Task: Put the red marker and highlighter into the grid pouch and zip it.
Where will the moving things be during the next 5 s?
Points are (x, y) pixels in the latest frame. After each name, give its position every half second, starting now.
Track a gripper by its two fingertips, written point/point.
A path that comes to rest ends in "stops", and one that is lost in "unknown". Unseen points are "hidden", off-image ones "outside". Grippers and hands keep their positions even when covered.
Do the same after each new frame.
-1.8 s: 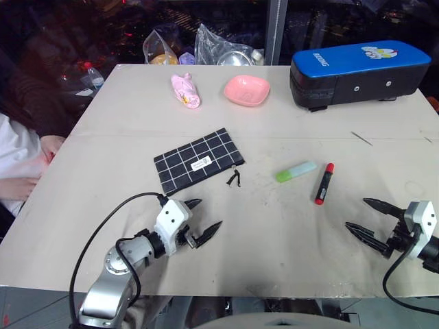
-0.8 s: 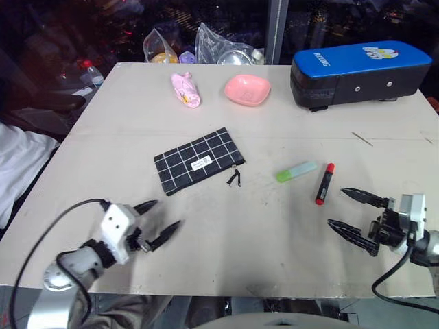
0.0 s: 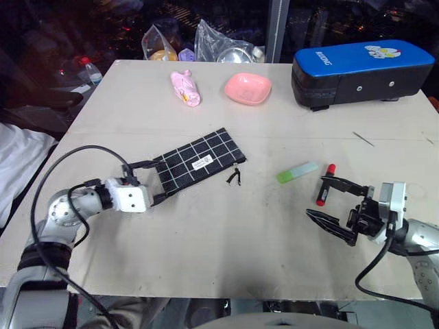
black grid pouch: (200, 160) (211, 155) (216, 147) (216, 145) (228, 145) (244, 145) (257, 145) (257, 147) (257, 148) (258, 146) (256, 144)
left gripper: (165, 162)/(180, 190) (190, 157)/(200, 185) (206, 162)/(210, 170) (209, 161)/(211, 163) (215, 157)/(218, 160) (224, 154)/(226, 157) (231, 151)/(233, 154) (232, 154)/(234, 156) (233, 154)/(235, 157) (233, 151)/(236, 154) (229, 144)/(231, 147)
right gripper: (320, 178)/(306, 210) (321, 176)/(306, 209) (323, 175)/(307, 207) (323, 175)/(307, 206) (318, 160)/(300, 184) (311, 141)/(290, 157) (305, 125)/(283, 134) (300, 129)/(287, 136) (295, 133)/(292, 135) (286, 136)/(283, 138) (279, 138)/(277, 140)

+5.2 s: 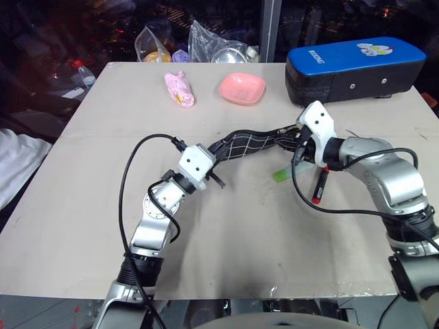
black grid pouch: (255, 143) (255, 146) (268, 147) (271, 148) (274, 149) (276, 152) (264, 147) (264, 141) (263, 139) (262, 137) (265, 139)
red and black marker: (324, 184) (324, 184) (324, 184) (324, 184) (324, 184) (324, 184) (324, 184) (324, 184) (336, 175) (347, 167) (346, 140)
left gripper: (226, 141)/(228, 143) (231, 145)/(234, 148) (243, 155)/(245, 158) (244, 155)/(246, 158) (245, 155)/(247, 158) (246, 155)/(248, 158) (246, 149)/(248, 152) (239, 143)/(241, 146) (238, 144)/(240, 146) (237, 144)/(239, 147) (243, 147)/(245, 149)
right gripper: (277, 138)/(274, 140) (264, 140)/(261, 143) (257, 145)/(255, 147) (275, 142)/(271, 145) (292, 139)/(287, 143) (299, 139)/(288, 149) (257, 141)/(248, 155) (287, 107)/(268, 144) (311, 127)/(299, 150) (335, 147)/(330, 155) (336, 144)/(333, 151)

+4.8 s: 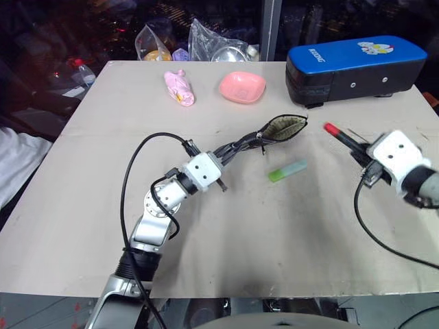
black grid pouch: (262, 136) (269, 143) (272, 143) (263, 136) (260, 133) (264, 135) (268, 137) (271, 139) (275, 141) (276, 141) (276, 144)
green highlighter: (289, 171) (289, 171) (289, 171) (289, 171) (294, 160) (302, 142) (310, 124) hidden hidden hidden hidden
left gripper: (237, 144)/(239, 147) (251, 151)/(253, 154) (250, 150)/(252, 153) (236, 141)/(238, 144) (232, 138)/(234, 141) (238, 141)/(240, 143) (243, 143)/(245, 146) (247, 144)/(249, 147) (250, 145)/(252, 148) (250, 147)/(252, 149) (255, 152)/(257, 155)
right gripper: (354, 146)/(350, 153) (309, 141)/(307, 149) (307, 115)/(295, 141) (307, 130)/(296, 162) (307, 143)/(301, 168) (316, 130)/(311, 150) (326, 117)/(322, 133) (309, 110)/(304, 135) (301, 95)/(289, 134) (294, 154)/(283, 180) (281, 154)/(263, 166)

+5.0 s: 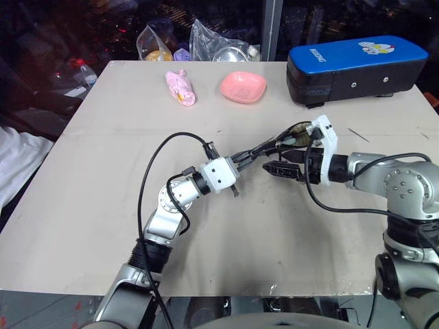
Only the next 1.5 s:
left gripper: (255, 152)/(257, 155) (257, 156)/(258, 158) (259, 159)/(260, 162) (259, 160)/(261, 163)
right gripper: (281, 154)/(263, 166) (296, 147)/(284, 155) (311, 139)/(306, 144) (327, 134)/(324, 136)

